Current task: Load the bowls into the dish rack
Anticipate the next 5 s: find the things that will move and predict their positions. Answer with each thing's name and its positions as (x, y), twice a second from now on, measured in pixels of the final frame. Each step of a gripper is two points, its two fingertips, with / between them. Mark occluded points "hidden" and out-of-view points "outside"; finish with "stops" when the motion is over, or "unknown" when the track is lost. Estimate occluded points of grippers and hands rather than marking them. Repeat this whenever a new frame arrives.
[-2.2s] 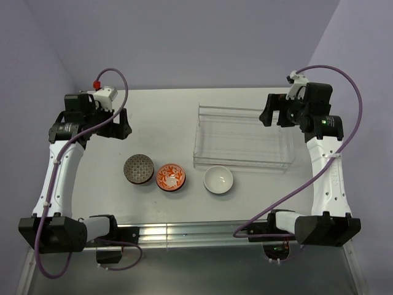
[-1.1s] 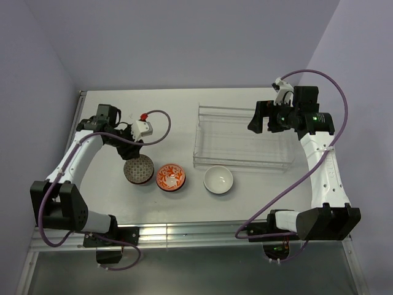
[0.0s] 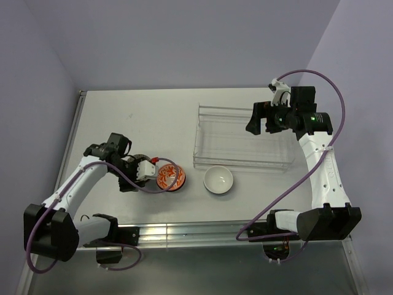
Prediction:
brown lattice-patterned bowl: (139, 169) (139, 169) (139, 166) (139, 163) (151, 152) (181, 136) (211, 119) (222, 116) (223, 116) (223, 117) (227, 116)
robot's left gripper: (139, 176)/(138, 190) (140, 178)/(139, 188) (140, 181)/(139, 184) (138, 178)/(138, 178) (146, 158)/(146, 158) (179, 125)/(179, 125) (215, 126)/(215, 126) (224, 126)/(224, 126) (225, 127)/(225, 127) (225, 126)/(226, 128) (213, 117)/(224, 133)
robot's right gripper: (247, 128)/(265, 125) (246, 129)/(265, 126) (246, 129)/(265, 126) (243, 124)/(260, 123) (239, 113)/(255, 117) (231, 101)/(244, 110) (222, 113)/(233, 121) (222, 115)/(232, 125) (221, 114)/(230, 124) (222, 115)/(229, 123) (226, 114)/(235, 122)

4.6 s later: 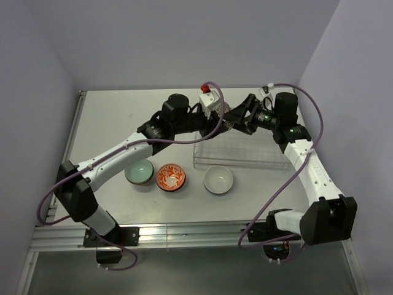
brown lattice-patterned bowl: (223, 117) (228, 116) (222, 124) (215, 129) (212, 130) (210, 131) (207, 133) stops
robot's left gripper: (225, 124)/(228, 128) (201, 112)/(214, 126) (139, 98)/(157, 105) (127, 111)/(145, 116) (126, 114)/(143, 118) (126, 115)/(143, 118) (126, 116)/(143, 120) (125, 119)/(143, 123) (122, 136)/(139, 145) (128, 166)/(134, 182) (136, 175)/(138, 189)
robot's right gripper: (223, 115)/(230, 123) (227, 113)/(238, 120) (216, 124)/(230, 128) (206, 128)/(221, 128) (204, 131)/(219, 129) (203, 131)/(219, 129) (198, 133)/(217, 131) (198, 132)/(217, 130) (218, 117)/(238, 116) (228, 127)/(246, 123) (226, 131)/(243, 127)

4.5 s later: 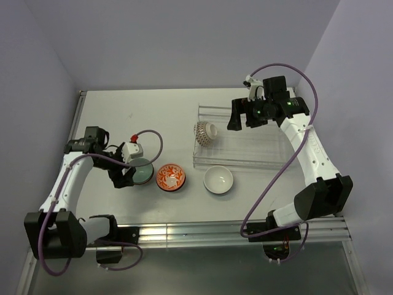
pale green bowl: (139, 171) (139, 171) (139, 170) (139, 169) (149, 145) (176, 118) (228, 109) (238, 114) (244, 116) (248, 117) (248, 118)
robot's left gripper: (129, 168)/(134, 184) (137, 175)/(138, 189) (141, 182)/(141, 185) (141, 180)/(141, 181) (144, 159)/(145, 160) (183, 124)/(183, 125) (236, 122)/(237, 122) (246, 125)/(246, 125) (247, 125)/(248, 126) (250, 127)/(250, 128) (249, 128)/(250, 130)
robot's right gripper: (228, 127)/(246, 124) (226, 131)/(242, 128) (226, 131)/(242, 128) (225, 131)/(241, 129) (222, 126)/(237, 126) (236, 109)/(247, 117) (252, 111)/(262, 121) (250, 116)/(258, 128) (247, 115)/(253, 126) (244, 116)/(250, 126) (244, 117)/(249, 126)

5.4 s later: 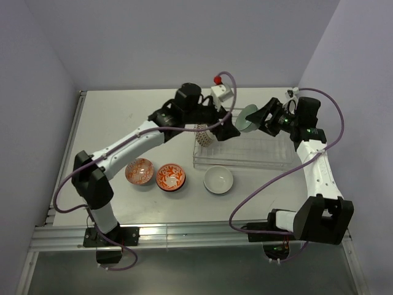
pale green bowl: (247, 119) (232, 129) (229, 131) (227, 132) (223, 133) (221, 133) stops
blue zigzag bowl with red patterned interior: (139, 171) (139, 171) (139, 171) (139, 171) (139, 171) (139, 171) (139, 171) (139, 171) (139, 171) (134, 163) (165, 121)
robot's left gripper: (230, 117)/(240, 133) (170, 100)/(184, 111) (157, 109)/(171, 119) (156, 112)/(170, 122) (155, 111)/(169, 122) (152, 115)/(167, 125) (123, 138)/(138, 148) (121, 166)/(133, 173) (130, 172)/(135, 174) (129, 166)/(130, 166) (154, 110)/(154, 110)
robot's right gripper: (247, 117)/(255, 125) (227, 129)/(240, 132) (220, 131)/(234, 133) (218, 132)/(233, 133) (216, 132)/(233, 133) (211, 131)/(229, 132) (221, 123)/(239, 124) (230, 122)/(248, 121) (239, 121)/(257, 121) (240, 117)/(258, 118) (235, 111)/(250, 112)

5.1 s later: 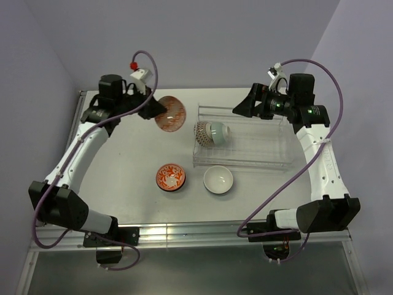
blue zigzag bowl with red patterned interior: (170, 114) (217, 124) (222, 124) (222, 125) (232, 121) (243, 125) (245, 132) (239, 134) (238, 134) (238, 134) (234, 135)
robot's left gripper: (165, 109)/(165, 109) (215, 122)/(215, 122) (222, 123)/(223, 123) (222, 124)/(222, 124) (210, 118)/(217, 120) (168, 102)/(178, 104) (149, 107)/(160, 107) (145, 108)/(157, 108) stops
robot's right gripper: (234, 110)/(248, 112) (229, 118)/(242, 119) (225, 123)/(236, 125) (224, 124)/(231, 127) (229, 121)/(237, 125) (246, 123)/(258, 128) (238, 132)/(251, 134) (233, 134)/(247, 135) (232, 133)/(246, 133) (228, 132)/(247, 133) (224, 132)/(242, 134)

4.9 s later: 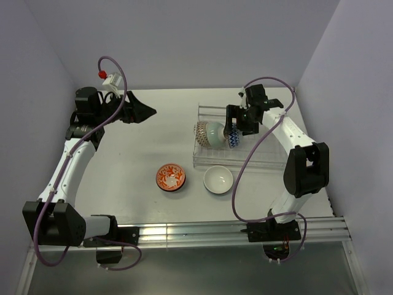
orange floral bowl: (171, 177) (171, 177) (171, 177) (171, 177) (171, 177) (171, 177) (171, 177) (171, 177) (170, 176) (169, 172) (170, 153)
robot's left gripper: (144, 110)/(155, 111) (143, 109)/(155, 110) (144, 109)/(155, 111) (143, 110)/(155, 111) (139, 123)/(152, 130) (153, 162)/(158, 177) (170, 181)/(168, 196) (169, 188)/(168, 194) (169, 189)/(169, 191) (167, 186)/(167, 187) (170, 169)/(170, 170)
robot's right gripper: (224, 133)/(242, 134) (226, 132)/(242, 133) (228, 131)/(243, 132) (223, 132)/(239, 133) (225, 124)/(243, 125) (243, 114)/(262, 116) (247, 119)/(266, 121) (246, 120)/(265, 122) (245, 121)/(263, 123) (242, 120)/(259, 123) (237, 117)/(253, 123)

